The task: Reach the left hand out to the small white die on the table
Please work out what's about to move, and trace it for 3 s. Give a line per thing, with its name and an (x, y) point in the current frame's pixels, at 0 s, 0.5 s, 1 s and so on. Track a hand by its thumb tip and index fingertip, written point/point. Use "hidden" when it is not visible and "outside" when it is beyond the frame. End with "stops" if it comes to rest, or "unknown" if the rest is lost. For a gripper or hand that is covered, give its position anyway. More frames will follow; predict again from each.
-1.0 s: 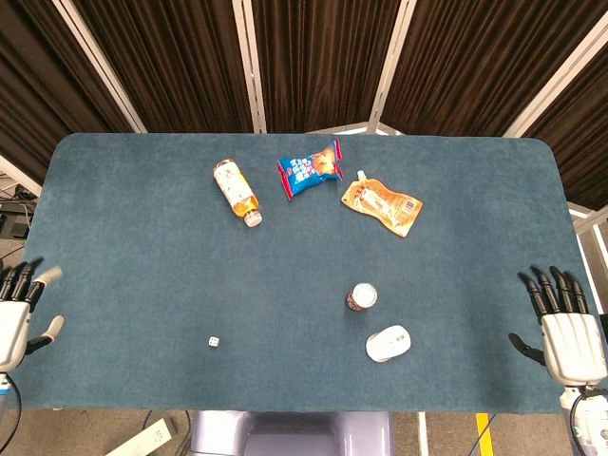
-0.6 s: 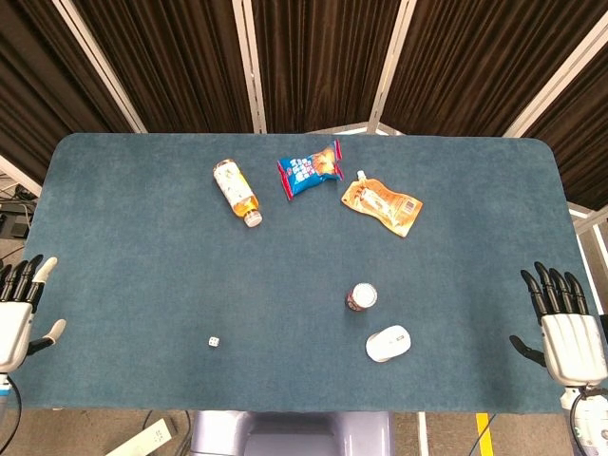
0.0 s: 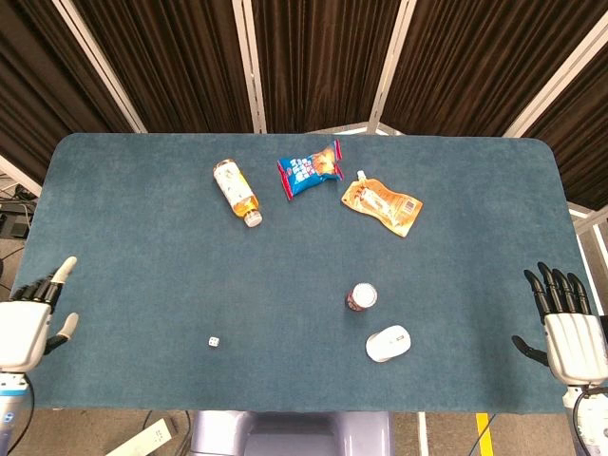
left robot hand: (75, 315)/(74, 258) (121, 343)/(145, 299) (157, 370)/(188, 332) (174, 370)/(204, 335) (184, 373)/(214, 338) (181, 373)/(213, 337) (163, 376)/(193, 340)

